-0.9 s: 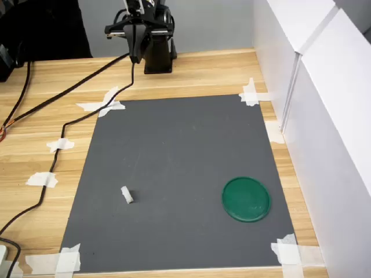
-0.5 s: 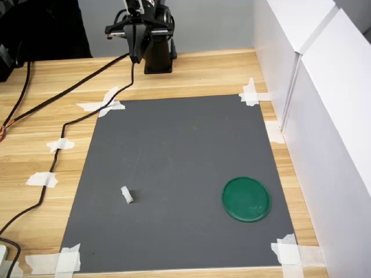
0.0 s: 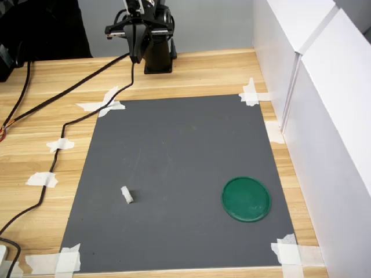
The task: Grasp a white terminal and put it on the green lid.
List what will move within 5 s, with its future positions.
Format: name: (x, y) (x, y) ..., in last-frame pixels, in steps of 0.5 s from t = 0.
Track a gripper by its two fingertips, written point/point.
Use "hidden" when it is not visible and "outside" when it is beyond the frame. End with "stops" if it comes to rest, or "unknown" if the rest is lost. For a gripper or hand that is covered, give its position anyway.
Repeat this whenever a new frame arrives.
white terminal: (127, 195) (127, 195) (127, 195) (127, 195) (127, 195) (127, 195) (127, 195) (127, 195) (127, 195) (128, 194) (219, 180)
gripper: (137, 62)/(137, 62) (136, 62)/(136, 62) (137, 62)/(137, 62) (133, 53)/(133, 53) (130, 72)/(130, 72) (140, 99)/(118, 103) (146, 147)/(111, 155) (141, 178)/(109, 187) (143, 187)/(114, 198) (133, 191)/(128, 193) (221, 171)/(217, 174)

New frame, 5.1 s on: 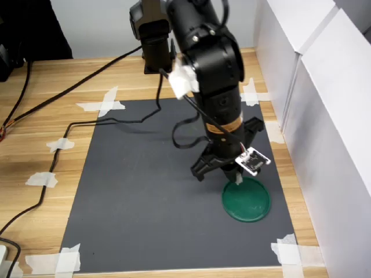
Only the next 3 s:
white terminal: (237, 177) (249, 189) stops
gripper: (234, 173)/(230, 176) (249, 186)/(245, 189) (251, 187)/(240, 195) (262, 173)/(239, 188) (204, 131)/(204, 131) (108, 76)/(108, 76) (126, 60)/(126, 60)

